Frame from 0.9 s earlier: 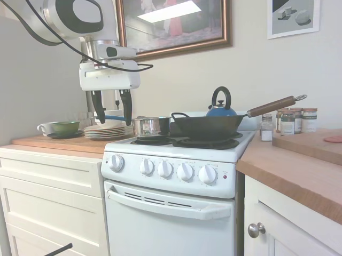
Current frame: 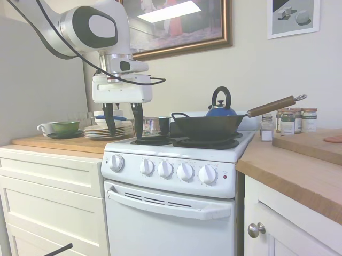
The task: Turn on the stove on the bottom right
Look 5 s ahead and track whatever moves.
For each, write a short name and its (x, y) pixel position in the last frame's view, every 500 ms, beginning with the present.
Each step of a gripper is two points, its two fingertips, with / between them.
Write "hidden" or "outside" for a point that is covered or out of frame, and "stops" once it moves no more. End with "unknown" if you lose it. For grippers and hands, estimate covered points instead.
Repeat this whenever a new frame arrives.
gripper: (138, 136)/(117, 133) (163, 146)/(141, 143) (167, 144)/(153, 142) (179, 151)/(176, 151) (196, 155)/(196, 155) (206, 163)/(206, 163) (214, 167)/(214, 167) (210, 166)/(210, 166) (207, 165)/(207, 165) (199, 165)/(199, 165) (199, 165)/(199, 165)

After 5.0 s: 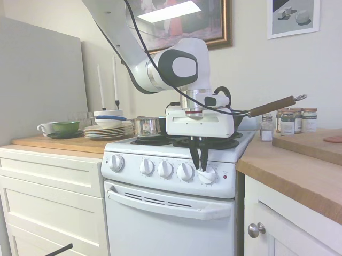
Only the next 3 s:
gripper: (199, 165)/(199, 165) (195, 173)/(195, 173) (198, 180)/(198, 180) (196, 177)/(196, 177) (176, 161)/(176, 161) (151, 151)/(150, 151) (147, 151)/(139, 149)

